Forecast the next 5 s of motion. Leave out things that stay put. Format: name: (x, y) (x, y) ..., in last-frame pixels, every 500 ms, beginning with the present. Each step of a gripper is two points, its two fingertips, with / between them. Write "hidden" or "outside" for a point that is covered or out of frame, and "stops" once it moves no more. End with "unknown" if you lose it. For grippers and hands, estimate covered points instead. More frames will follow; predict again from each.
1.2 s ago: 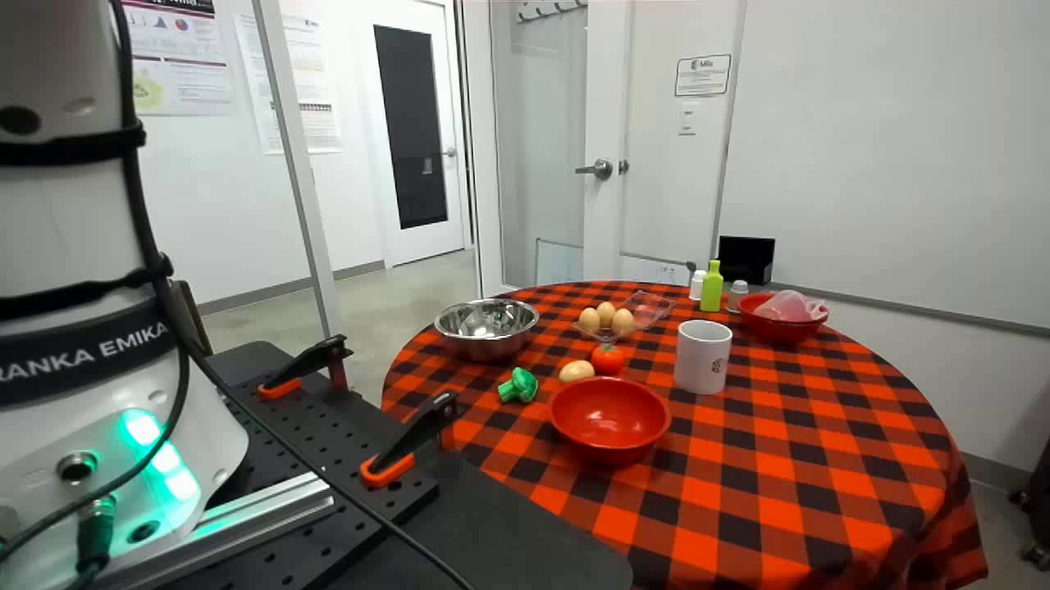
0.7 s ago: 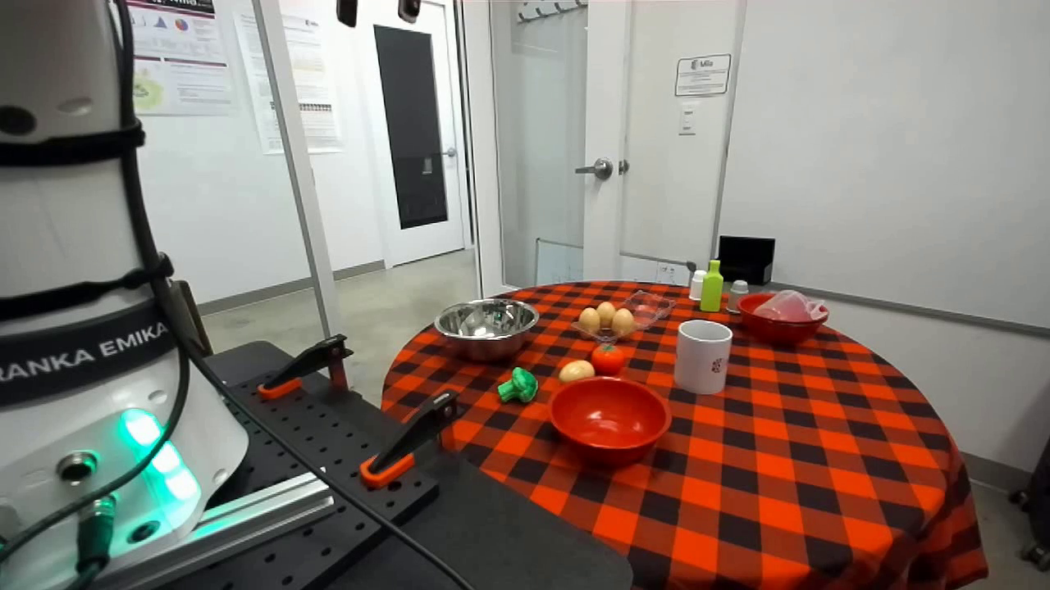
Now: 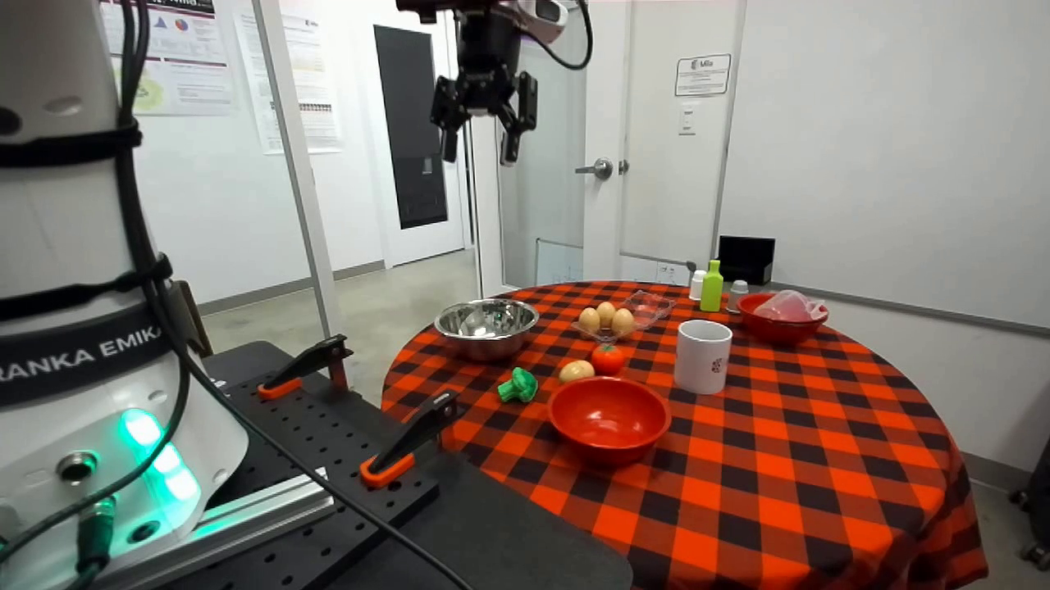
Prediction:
red tomato: (609, 359) (609, 359) (609, 359) (609, 359) (609, 359) (609, 359) (609, 359) (609, 359) (609, 359) (609, 354) (601, 327)
gripper: (508, 166)/(453, 164) (549, 258)/(499, 251) (595, 304)/(544, 299) (637, 325)/(585, 323) (655, 336)/(604, 332) (638, 330)/(590, 319) (628, 345)/(581, 334) (623, 358)/(577, 347) (631, 368)/(588, 358) (627, 370)/(596, 362) (620, 341)/(589, 335)

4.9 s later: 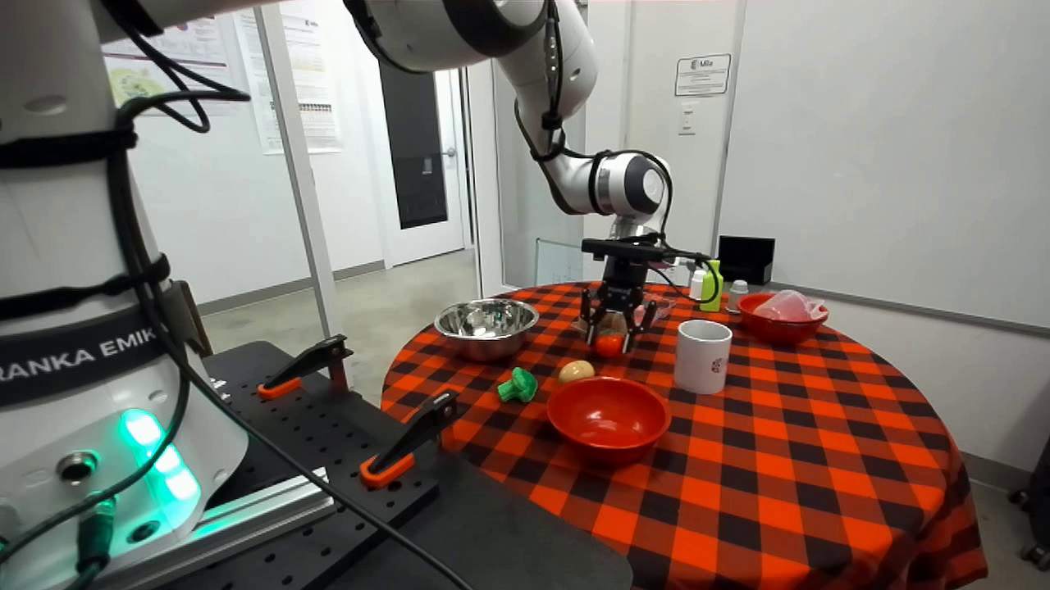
red tomato: (609, 343) (565, 287) (501, 261) (461, 272) (466, 295) (472, 309) (479, 323) (484, 330) (487, 341) stops
gripper: (624, 355)/(594, 349) (586, 295)/(556, 288) (511, 265)/(480, 255) (476, 286)/(446, 276) (480, 307)/(452, 300) (486, 319)/(459, 313) (492, 332)/(466, 327) (498, 341)/(472, 336) (504, 345)/(472, 338) (511, 340)/(473, 332) (519, 318)/(481, 310)

